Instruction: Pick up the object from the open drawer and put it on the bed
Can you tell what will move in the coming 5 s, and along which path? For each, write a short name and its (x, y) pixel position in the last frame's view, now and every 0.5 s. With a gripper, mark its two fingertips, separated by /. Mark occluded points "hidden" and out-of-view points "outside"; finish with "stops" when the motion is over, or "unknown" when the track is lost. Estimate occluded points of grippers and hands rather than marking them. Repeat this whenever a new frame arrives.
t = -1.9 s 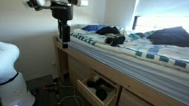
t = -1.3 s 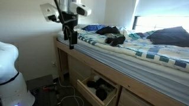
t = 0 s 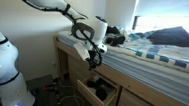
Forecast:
gripper: (90, 70)/(85, 62) (91, 71)/(85, 63) (90, 74)/(86, 67) (88, 75)/(86, 67) (88, 75)/(87, 68) (90, 80)/(87, 74) (90, 85)/(87, 79) (92, 85)/(89, 79) (95, 88)/(91, 82) (95, 94)/(91, 87) (98, 97)/(94, 89)

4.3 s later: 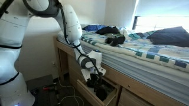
gripper: (95, 91)/(91, 85) (96, 96)/(93, 89) (98, 97)/(94, 89) (100, 97)/(96, 90) (101, 99)/(97, 92) (103, 100)/(99, 92) (105, 98)/(100, 91) (105, 98)/(101, 91) (105, 99)/(101, 92) (105, 99)/(102, 95) (105, 96)/(103, 94)

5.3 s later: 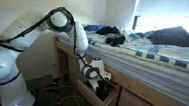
black sock bundle: (102, 95) (102, 94) (101, 93) (100, 92) (101, 86) (101, 85) (99, 79) (98, 72) (100, 65) (102, 61) (103, 60)
gripper: (105, 95)/(104, 93) (105, 93)/(103, 91) (104, 91)/(102, 90) (103, 87)/(100, 86) (103, 81)/(101, 80) (104, 80)/(101, 80) (101, 75)/(98, 74) (100, 69)/(98, 68) (102, 62)/(99, 61) (105, 56)/(102, 56) (105, 56)/(102, 56)

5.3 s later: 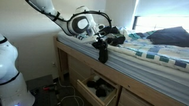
black sock bundle: (103, 56) (103, 47) (104, 38) (105, 32) (104, 33) (102, 32) (102, 35) (103, 37) (104, 38) (107, 39) (108, 40)
gripper: (105, 52)/(102, 52) (105, 43)/(102, 43) (104, 32)/(102, 34) (105, 25)/(102, 26) (104, 30)/(101, 31) (102, 28)/(99, 29) (104, 30)/(99, 32) (106, 31)/(99, 34) (109, 32)/(102, 35) (114, 34)/(106, 37) (115, 38)/(106, 40)

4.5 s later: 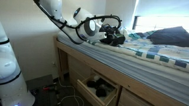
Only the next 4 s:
gripper: (114, 35)/(106, 37) (115, 38)/(106, 40) (116, 38)/(108, 40) (116, 37)/(108, 39) (115, 32)/(107, 36) (112, 33)/(104, 36) (109, 34)/(101, 37) (106, 34)/(98, 37) (100, 36)/(93, 38)

